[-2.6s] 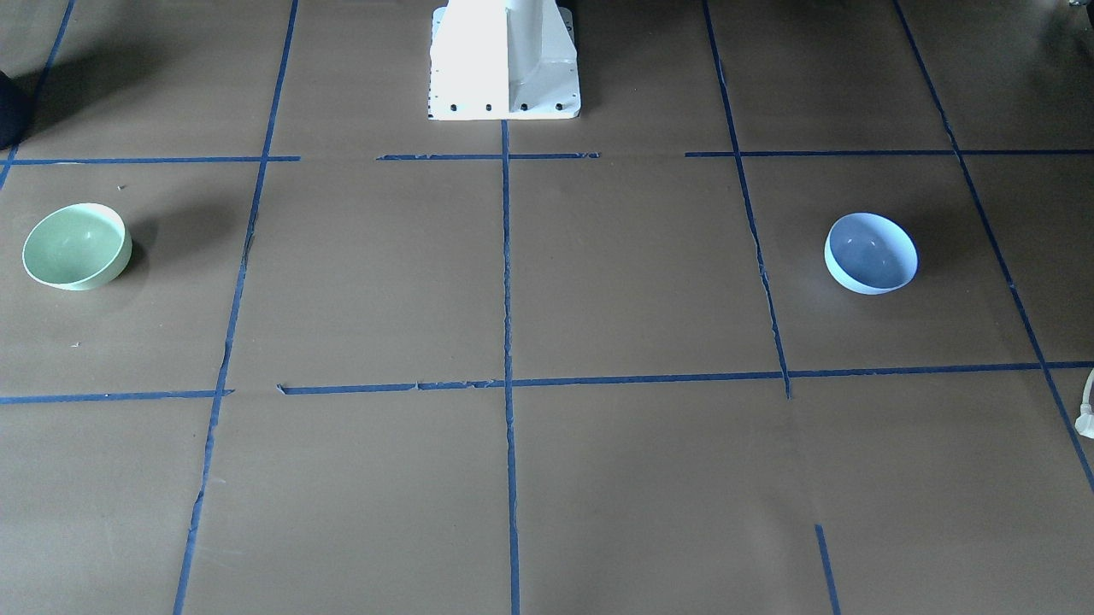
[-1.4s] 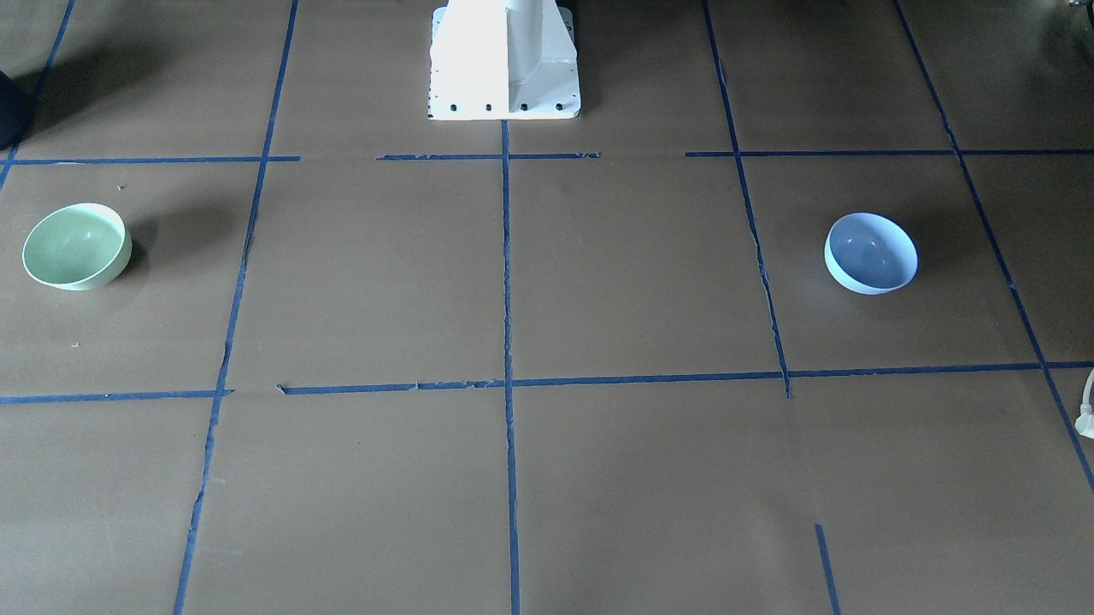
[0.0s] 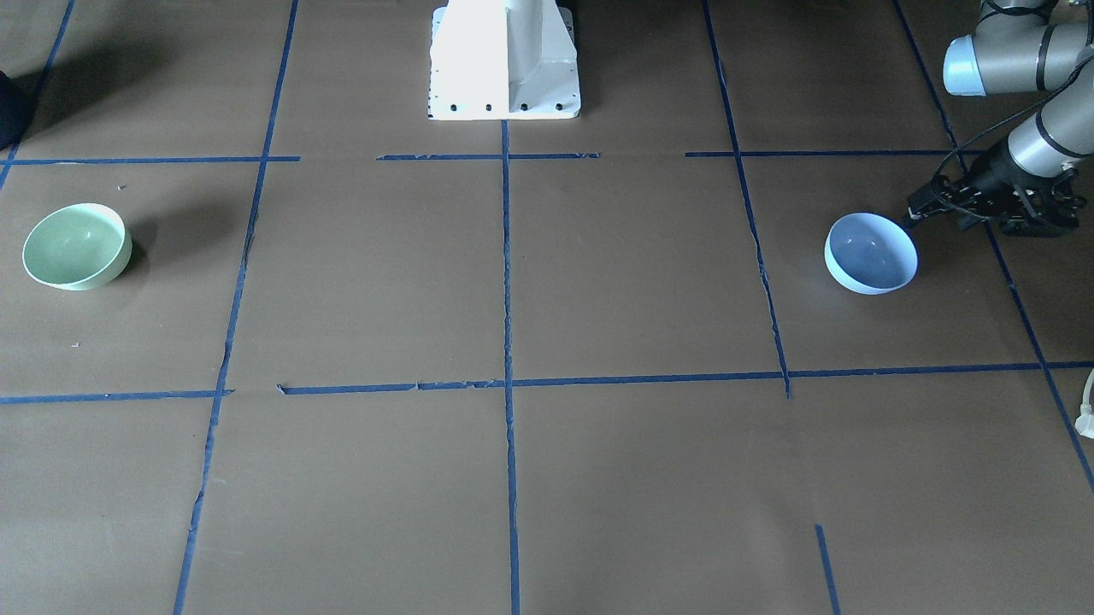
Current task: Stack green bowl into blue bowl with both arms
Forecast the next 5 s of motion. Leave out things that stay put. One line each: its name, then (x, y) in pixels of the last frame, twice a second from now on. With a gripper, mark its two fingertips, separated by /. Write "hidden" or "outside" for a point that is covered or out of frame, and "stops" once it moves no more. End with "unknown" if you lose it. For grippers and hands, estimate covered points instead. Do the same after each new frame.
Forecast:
blue bowl: (870, 255) (843, 257) (816, 259) (662, 256) (549, 255) (510, 257) stops
green bowl: (77, 248) (77, 248) (77, 248) (77, 248) (77, 248) (77, 248) (77, 248) (77, 248) (77, 248) (88, 247) (163, 241)
robot's left gripper: (952, 227)/(902, 225) (926, 242)/(878, 240) (871, 256)/(842, 255) (679, 262)/(676, 262) (559, 254)/(555, 255) (541, 257)/(537, 257) (539, 257)/(527, 258) (570, 241)/(517, 238) (590, 242)/(536, 238) stops
robot's right gripper: outside outside outside outside outside outside outside (7, 215)/outside (55, 240)/outside (55, 250)/(2, 262) (96, 258)/(62, 266)

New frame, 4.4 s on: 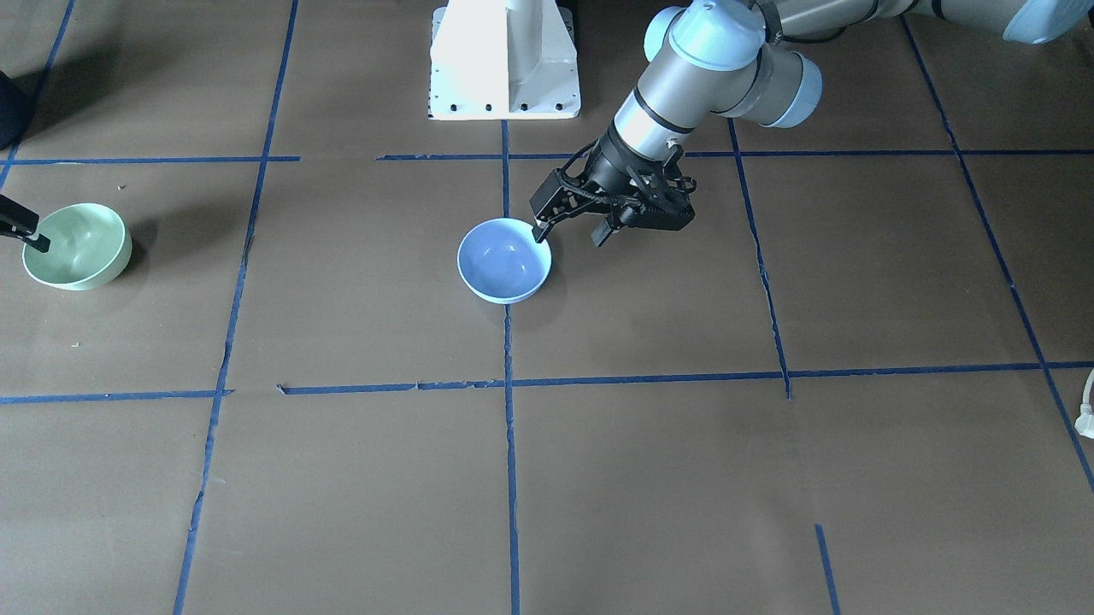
green bowl: (77, 248) (152, 242) (228, 236) (363, 231) (480, 231) (489, 244) (499, 256) stops
robot's left gripper: (589, 242)/(535, 238) (589, 240)/(534, 235) (589, 238)/(534, 233) (604, 237)/(549, 229) (619, 228)/(565, 218) (619, 227)/(566, 216) (626, 230)/(574, 221) (674, 240)/(623, 234) (838, 267)/(782, 258) (1069, 253)/(1000, 238) outside
robot's right gripper: (52, 250)/outside (88, 256)/(48, 266) (178, 253)/(175, 254) (370, 240)/(368, 240) (456, 235)/(453, 236) (478, 249)/(475, 249) (480, 246)/(435, 248) (293, 243)/(243, 243) (51, 243)/outside outside outside

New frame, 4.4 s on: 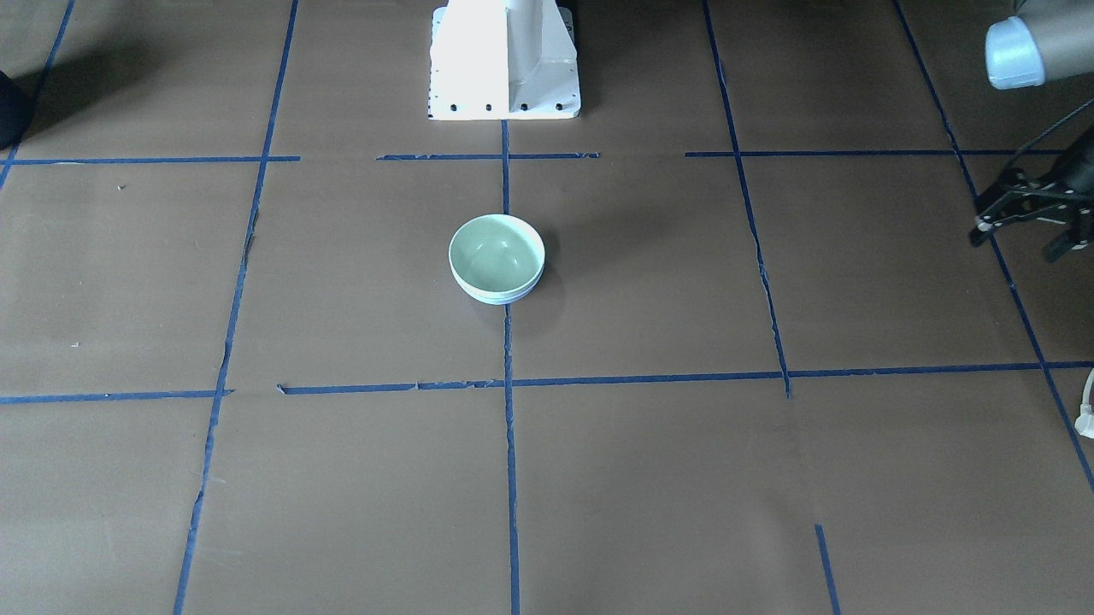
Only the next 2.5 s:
robot's left gripper: (1037, 259)/(970, 244) outside outside stops

